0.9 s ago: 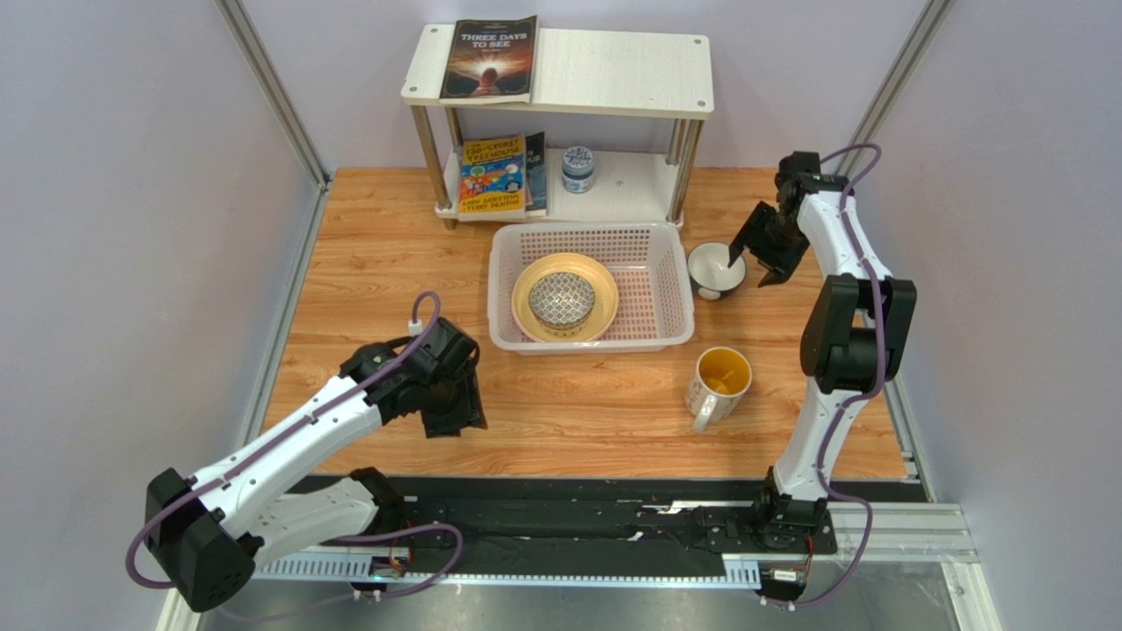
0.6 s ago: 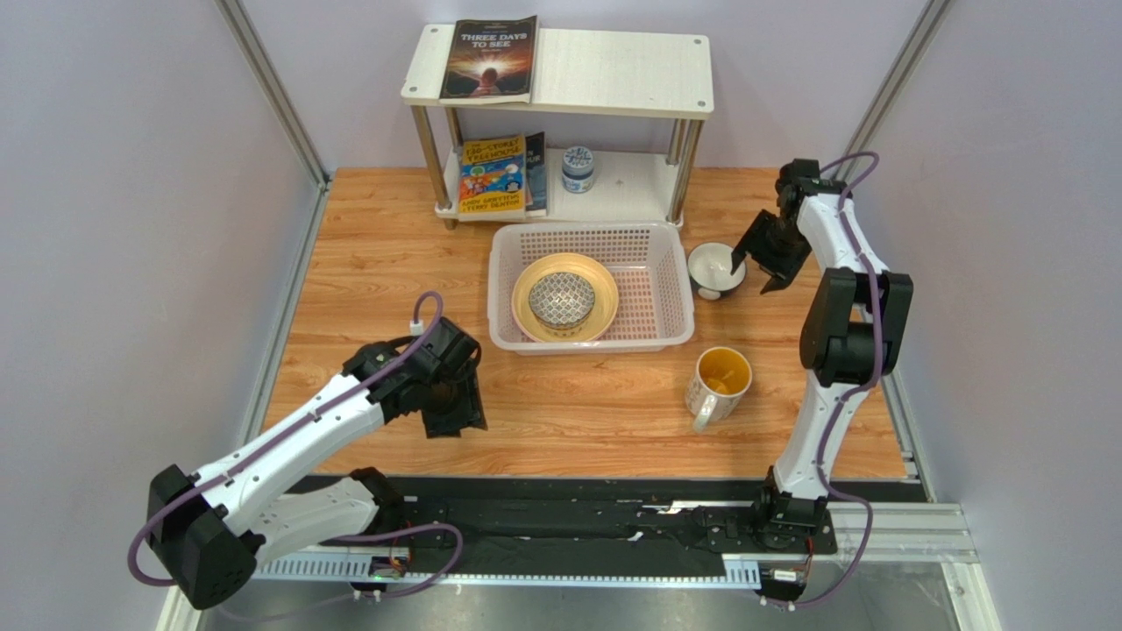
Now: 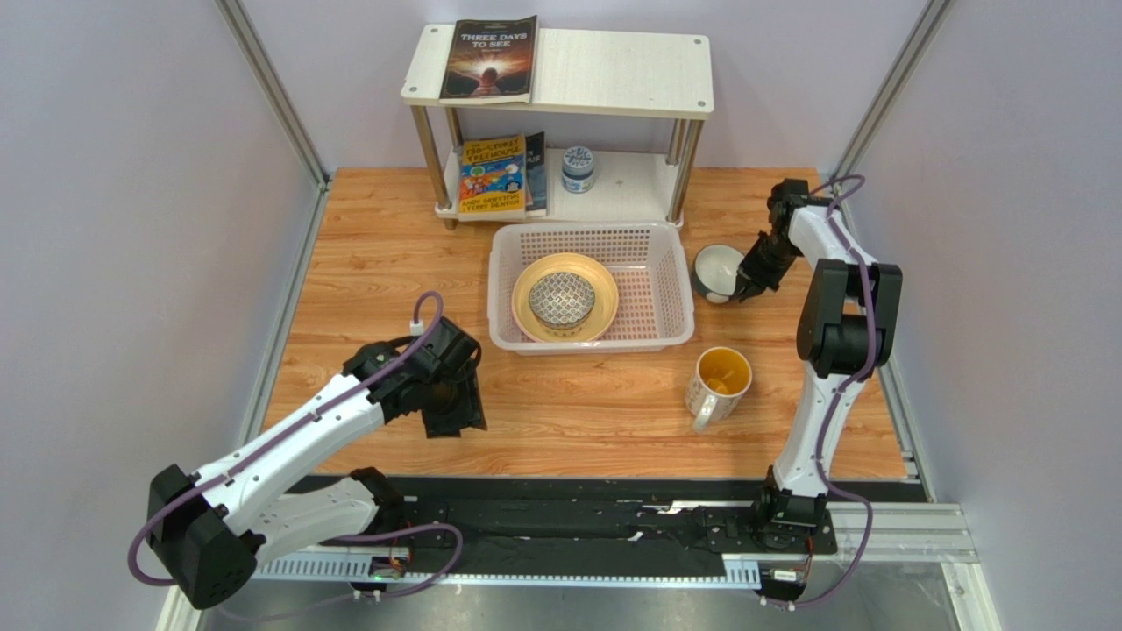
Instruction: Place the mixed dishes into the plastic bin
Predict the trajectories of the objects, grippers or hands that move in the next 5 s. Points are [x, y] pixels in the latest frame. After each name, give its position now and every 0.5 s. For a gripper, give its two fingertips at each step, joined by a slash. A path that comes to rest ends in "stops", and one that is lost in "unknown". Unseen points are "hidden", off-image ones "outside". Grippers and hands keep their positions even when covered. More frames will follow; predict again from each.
white bowl with dark exterior: [719, 273] [738, 244] [618, 252] [569, 273] [562, 289] stops
robot's right gripper: [739, 296]/[740, 297] [763, 268]/[764, 268] [648, 266]/[649, 266] [595, 282]/[597, 282] [588, 298]/[593, 298] [575, 283]/[599, 285] [612, 271]/[652, 276] [744, 329]/[787, 351] [729, 385]/[768, 407] [736, 394]/[743, 399] [749, 390]/[753, 393]

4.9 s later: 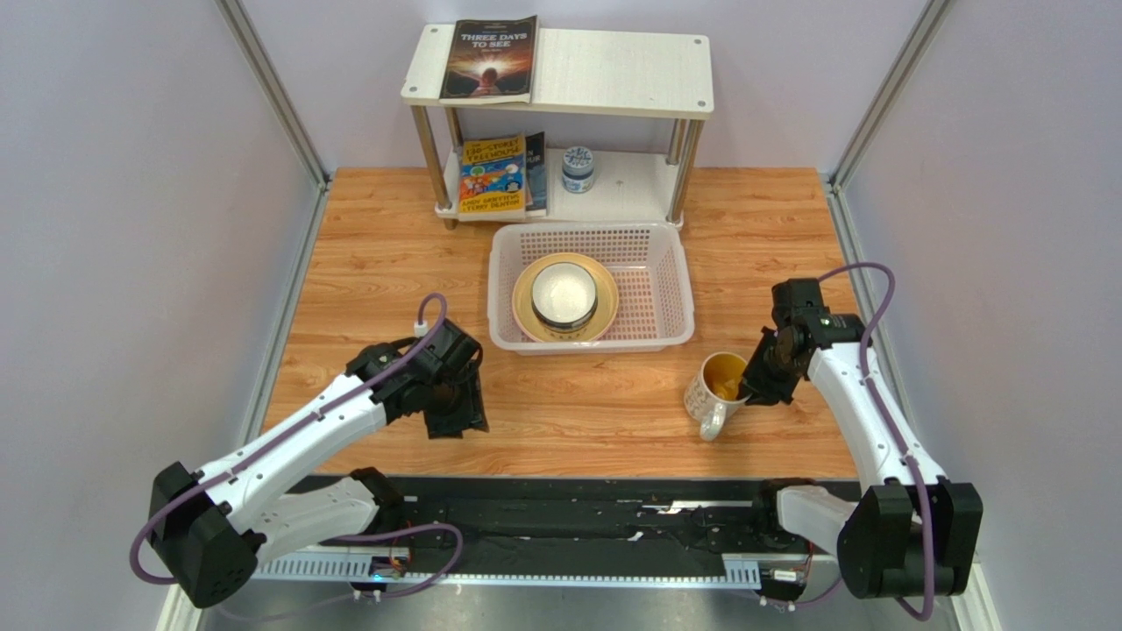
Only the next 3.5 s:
white mug with yellow interior: [719, 391] [701, 293] [662, 269] [648, 275] [643, 290] stops
robot's right gripper: [740, 396]/[745, 399] [755, 296]/[759, 297] [684, 259]/[688, 259] [674, 265]/[678, 266] [670, 282]/[674, 282] [664, 294]/[668, 295] [642, 292]/[671, 295] [675, 276]/[716, 284]

